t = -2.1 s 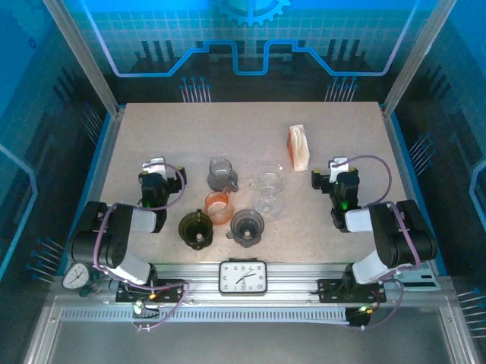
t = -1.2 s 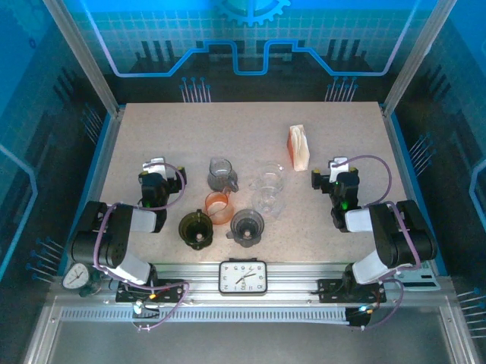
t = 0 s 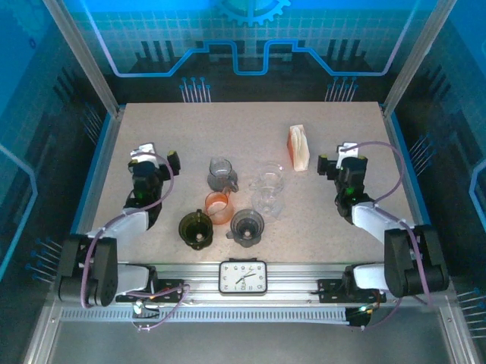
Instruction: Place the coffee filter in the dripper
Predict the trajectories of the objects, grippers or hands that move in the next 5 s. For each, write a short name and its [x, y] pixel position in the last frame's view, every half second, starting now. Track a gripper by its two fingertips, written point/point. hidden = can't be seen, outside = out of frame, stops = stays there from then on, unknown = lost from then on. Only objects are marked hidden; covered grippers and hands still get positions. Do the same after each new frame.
smoky gray dripper: [247, 227] [247, 227] [247, 227] [247, 227] [247, 227] [247, 229] [254, 234] [273, 236] [294, 229] [302, 212] [299, 198]
robot's left gripper: [143, 159]/[169, 154] [146, 160]/[159, 140] [179, 180]/[193, 169] [184, 207]/[199, 200] [187, 209]/[204, 203] [188, 208]/[205, 202] [189, 206]/[206, 199] [190, 205]/[208, 199] stops
robot's right gripper: [326, 156]/[354, 157] [330, 157]/[350, 168] [287, 187]/[311, 187] [272, 211]/[291, 204] [256, 225]/[271, 217] [258, 228]/[266, 224] [265, 225]/[267, 224] [287, 230]/[288, 230] [308, 224]/[309, 224] [318, 210]/[318, 210] [308, 194]/[313, 195]

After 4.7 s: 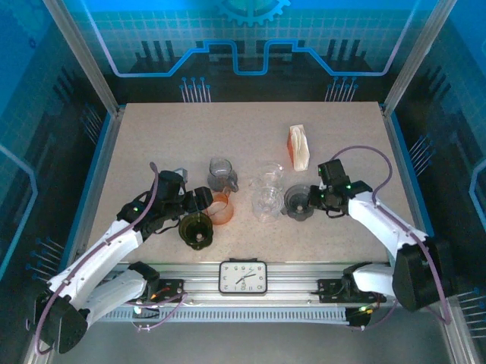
orange glass pitcher: [219, 207] [219, 207] [219, 207] [219, 207] [221, 207] [227, 212] [238, 224] [242, 226] stops
robot's right gripper: [313, 200]/[314, 201] [305, 191]/[317, 194] [264, 188]/[280, 186] [227, 203]/[241, 197] [225, 200]/[233, 197] [235, 199]/[236, 199] [248, 212]/[248, 211] [247, 215]/[252, 211] [256, 206]/[269, 200] [278, 205]/[291, 205] [275, 202]/[285, 204]

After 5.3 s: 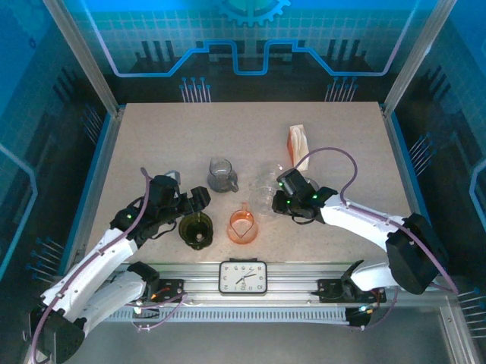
smoky gray dripper: [302, 196] [302, 196] [302, 196] [302, 196] [302, 196] [302, 196] [302, 196] [301, 197] [299, 202] [294, 207] [294, 207]
clear dripper: [265, 203] [266, 204] [267, 192] [255, 202] [244, 213] stops
robot's right gripper: [276, 203]/[281, 204] [280, 202]/[280, 202] [282, 190]/[282, 190] [262, 203]/[262, 203] [258, 207]/[259, 207] [256, 210]/[259, 210] [259, 199]/[273, 200] [304, 170]/[319, 175] [301, 170]/[311, 173] [291, 182]/[301, 185] [298, 144]/[305, 145]

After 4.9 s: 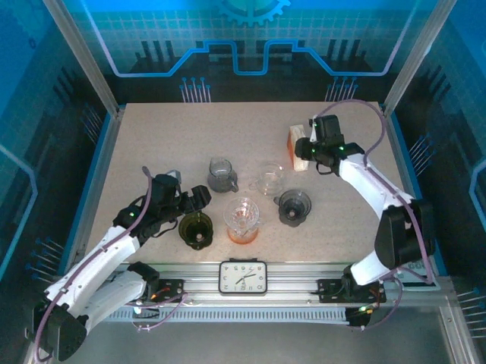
white paper coffee filter: [299, 147] [299, 147] [299, 147] [299, 147] [299, 147] [299, 146] [299, 146] [292, 152] [284, 160] [275, 172] [260, 201]
robot's right gripper: [299, 148]/[307, 149] [293, 137]/[298, 137] [292, 136]/[297, 136] [287, 136]/[291, 135] [289, 137]/[293, 136] [292, 138]/[292, 137] [294, 136]/[294, 136] [293, 130]/[294, 130] [292, 132]/[292, 132] [280, 175]/[281, 175] [263, 202]/[263, 202]

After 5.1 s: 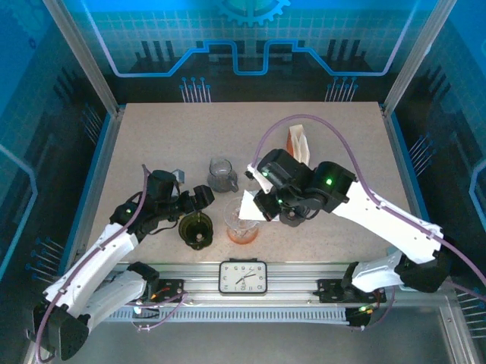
white paper coffee filter: [257, 207] [249, 208] [244, 211] [241, 213] stops
robot's left gripper: [190, 206]/[211, 196] [189, 205]/[211, 195] [189, 205]/[211, 195] [189, 205]/[211, 195] [190, 205]/[211, 195] [201, 203]/[218, 197] [215, 206]/[226, 203] [219, 207]/[227, 206] [219, 209]/[230, 207] [223, 214]/[230, 212] [222, 218]/[227, 217]
robot's right gripper: [259, 202]/[260, 202] [245, 204]/[246, 204] [241, 210]/[241, 210] [240, 218]/[240, 218] [236, 221]/[242, 214] [246, 211]/[261, 198] [257, 204]/[270, 198] [257, 207]/[259, 206] [256, 208]/[257, 207] [257, 208]/[257, 207] [249, 211]/[264, 203]

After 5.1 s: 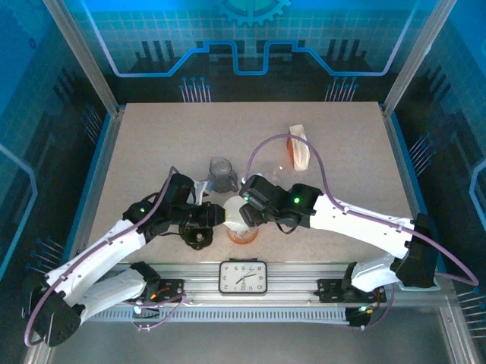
robot's right gripper: [248, 212]/[264, 203] [251, 209]/[268, 201] [257, 205]/[261, 203] [257, 207]/[257, 207] [246, 206]/[263, 197] [240, 212]/[256, 202] [243, 217]/[259, 207] stops

